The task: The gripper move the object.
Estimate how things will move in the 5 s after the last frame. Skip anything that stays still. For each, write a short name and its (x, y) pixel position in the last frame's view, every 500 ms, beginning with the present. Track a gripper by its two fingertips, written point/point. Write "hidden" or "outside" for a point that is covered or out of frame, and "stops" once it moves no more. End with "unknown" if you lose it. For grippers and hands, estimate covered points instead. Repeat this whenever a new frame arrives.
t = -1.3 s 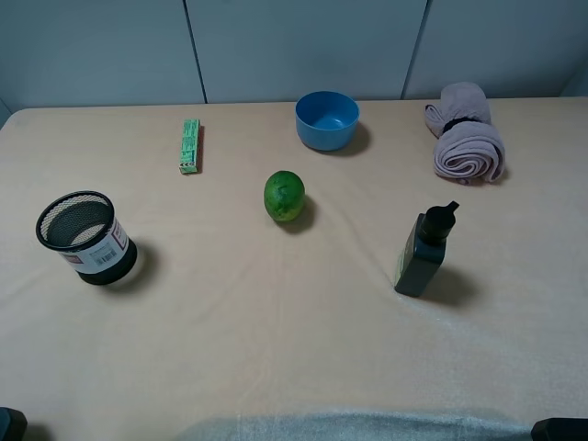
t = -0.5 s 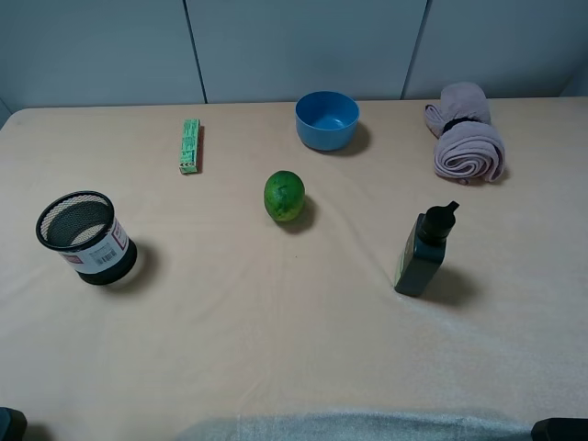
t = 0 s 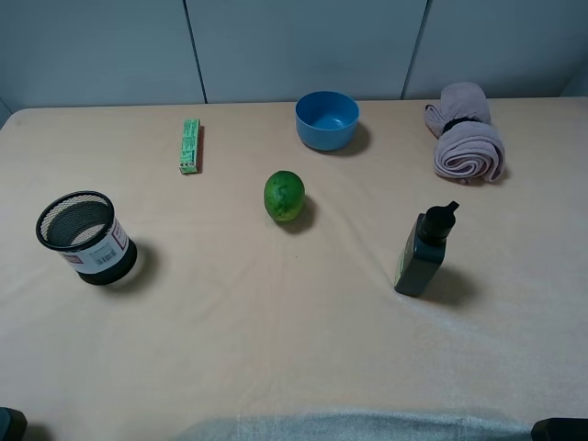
black robot gripper: outside outside outside outside (7, 105)/(66, 116) (42, 96)/(125, 105) (92, 104)/(166, 110) (121, 122)/(188, 126) (147, 139)/(207, 141) (157, 153)/(211, 153) (166, 158)/(212, 156)

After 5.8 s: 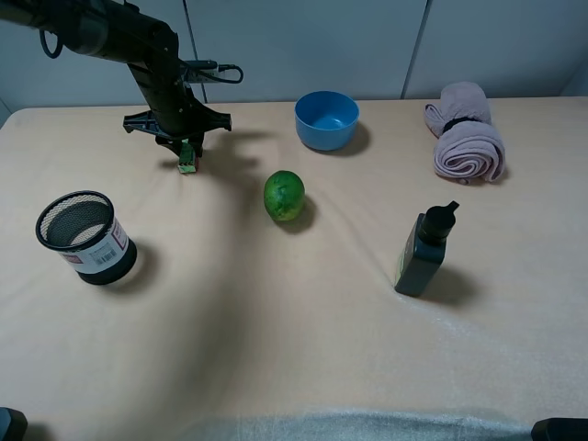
green toothpaste box: (190, 146) (190, 146) (187, 134) (177, 116) (170, 98) (179, 85) (189, 72) (225, 86) (274, 110) (320, 132) (340, 160)
black robot gripper: (182, 158)/(199, 157) (182, 158)/(199, 157) (178, 147)/(197, 147) (168, 130)/(188, 130) (160, 113)/(181, 113) (169, 100)/(190, 101) (178, 87)/(199, 88) (210, 98)/(233, 104) (256, 119)/(281, 128) (302, 138)/(328, 149) (323, 166)/(347, 177)

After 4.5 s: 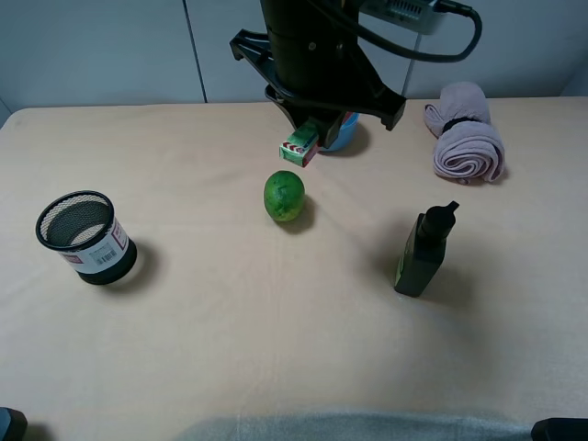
green toothpaste box: (319, 131) (339, 159) (360, 186) (377, 211) (377, 225) (377, 234) (375, 241) (367, 253) (363, 261) stops
black robot gripper: (301, 137)/(327, 148) (322, 164)/(346, 175) (342, 192)/(365, 203) (358, 217)/(380, 228) (359, 232)/(380, 243) (359, 242)/(379, 253) (356, 245)/(381, 258) (346, 242)/(389, 264) (337, 231)/(394, 260) (331, 206)/(395, 238) (325, 181)/(396, 217)

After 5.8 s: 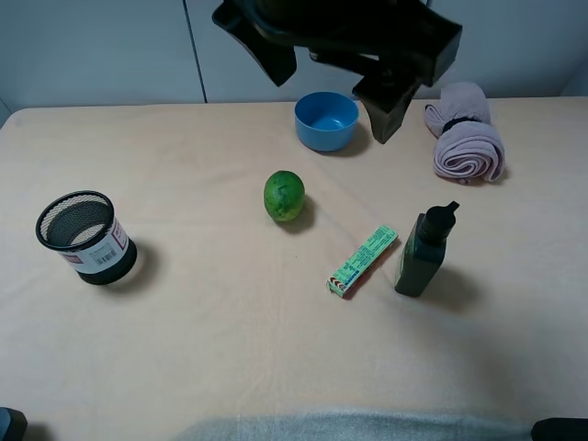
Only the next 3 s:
black robot gripper: (278, 86)/(382, 143) (198, 3)/(351, 31) outside (0, 23)/(73, 81) outside outside outside

